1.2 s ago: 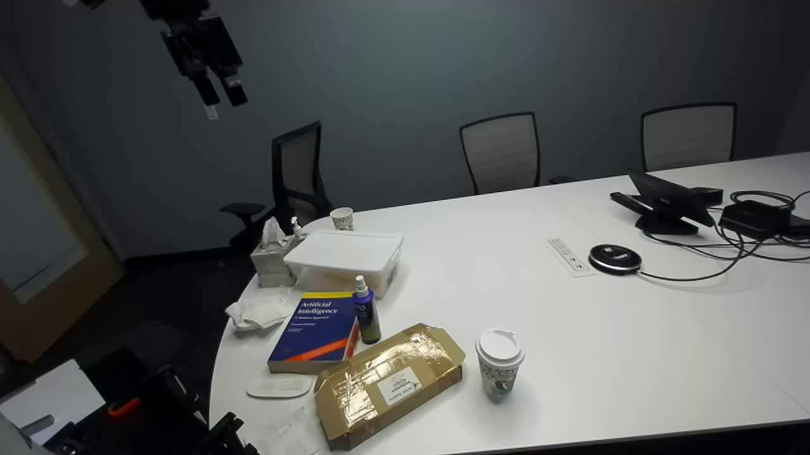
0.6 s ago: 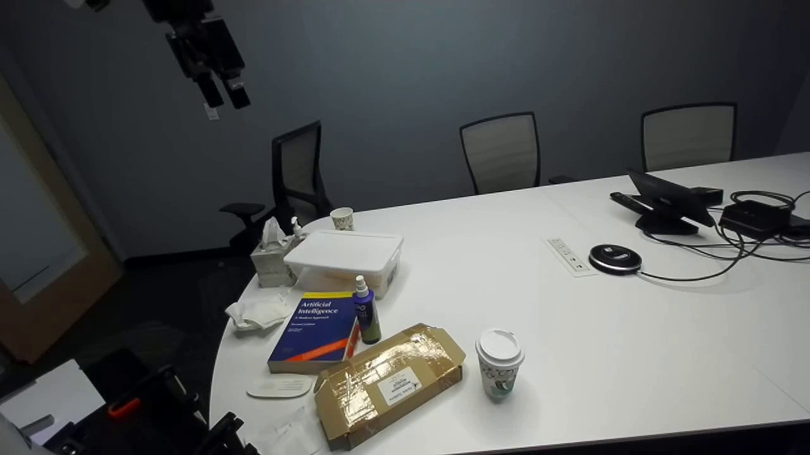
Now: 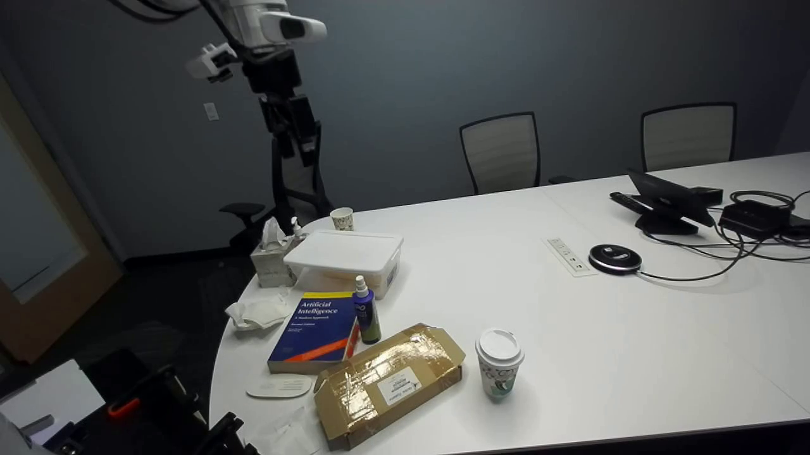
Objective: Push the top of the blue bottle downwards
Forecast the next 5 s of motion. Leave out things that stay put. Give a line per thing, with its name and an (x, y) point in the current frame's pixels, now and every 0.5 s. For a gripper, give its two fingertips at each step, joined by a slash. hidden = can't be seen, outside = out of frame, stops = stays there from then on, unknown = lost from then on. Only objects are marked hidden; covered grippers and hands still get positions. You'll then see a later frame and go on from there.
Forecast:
gripper: (311, 163)/(290, 156) (337, 198)/(318, 187) (340, 232)/(325, 219) (343, 258)/(338, 254) (353, 268)/(353, 268) (363, 272)/(363, 272) (363, 276)/(363, 276) stops

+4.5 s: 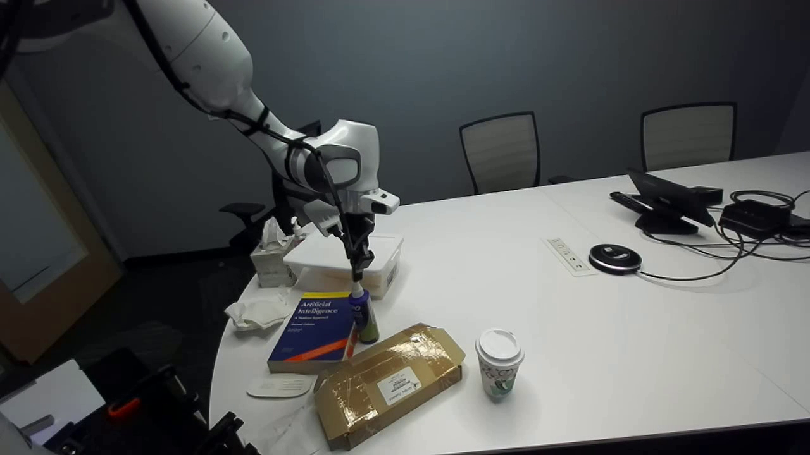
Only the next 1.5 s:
gripper: (358, 279)/(358, 279) (361, 280)/(360, 280) (358, 269)/(358, 268) (352, 244)/(347, 239)

